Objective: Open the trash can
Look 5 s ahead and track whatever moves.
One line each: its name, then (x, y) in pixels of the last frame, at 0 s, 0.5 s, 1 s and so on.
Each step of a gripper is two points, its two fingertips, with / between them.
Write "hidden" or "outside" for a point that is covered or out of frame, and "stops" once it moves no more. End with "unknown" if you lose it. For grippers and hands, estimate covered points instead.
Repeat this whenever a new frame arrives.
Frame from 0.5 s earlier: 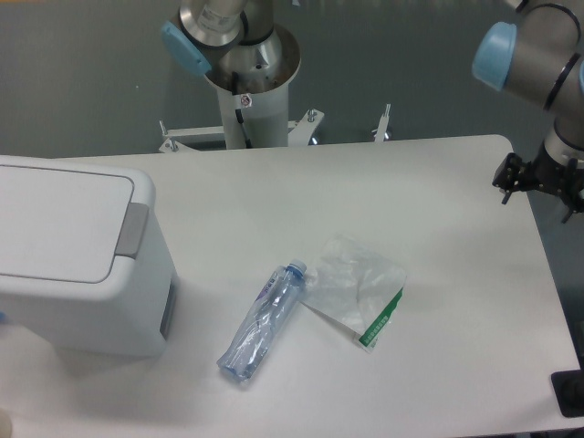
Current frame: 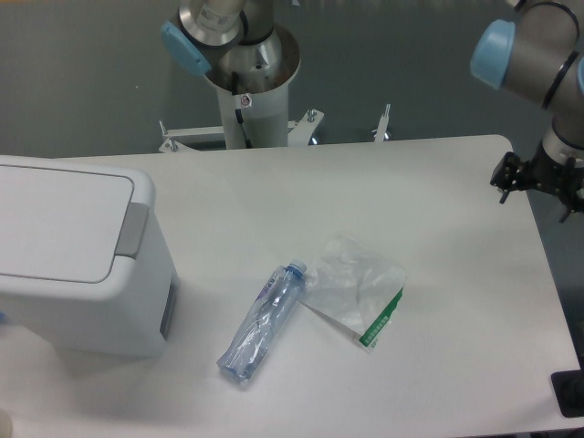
black two-finger gripper: (501, 203)/(561, 222) (414, 227)/(475, 242) (326, 251)/(388, 262) (241, 256)/(306, 268) (174, 241)/(242, 258) (130, 231)/(199, 252) (132, 233)/(199, 253) (135, 235)/(203, 254) (184, 239)/(253, 254) (326, 247)/(392, 250) (421, 252)/(485, 247)

